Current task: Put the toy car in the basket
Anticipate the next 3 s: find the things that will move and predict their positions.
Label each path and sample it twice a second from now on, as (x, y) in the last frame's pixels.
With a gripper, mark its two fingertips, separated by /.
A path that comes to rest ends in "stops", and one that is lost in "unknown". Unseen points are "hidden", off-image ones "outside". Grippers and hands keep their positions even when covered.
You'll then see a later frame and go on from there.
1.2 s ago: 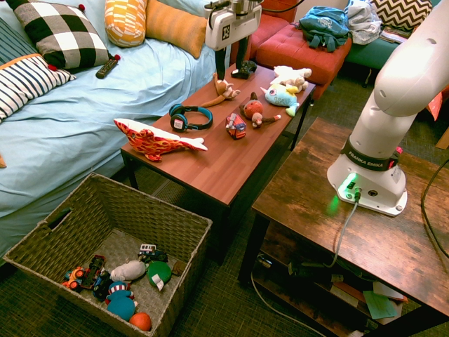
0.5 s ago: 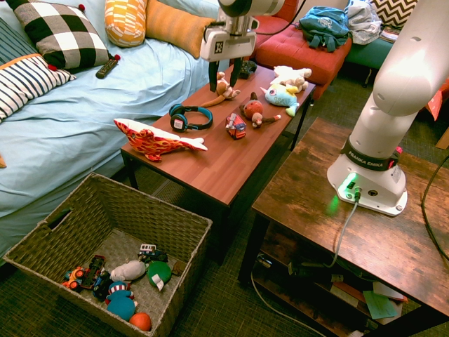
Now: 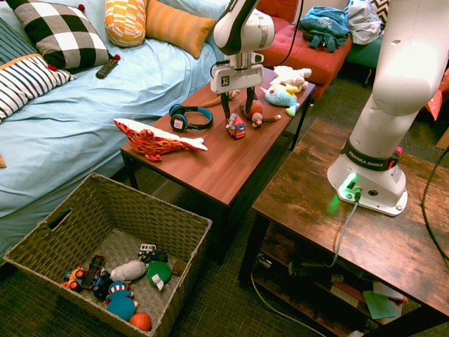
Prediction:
red toy fire truck: (236, 126) (236, 126) (236, 126) (235, 126) (232, 123) (205, 147) (170, 182)
robot gripper: (228, 118)/(247, 113) (224, 122)/(243, 116) (220, 127)/(240, 119) (222, 127)/(237, 121) (223, 121)/(235, 116) (189, 148)/(208, 137) (144, 188)/(171, 169)

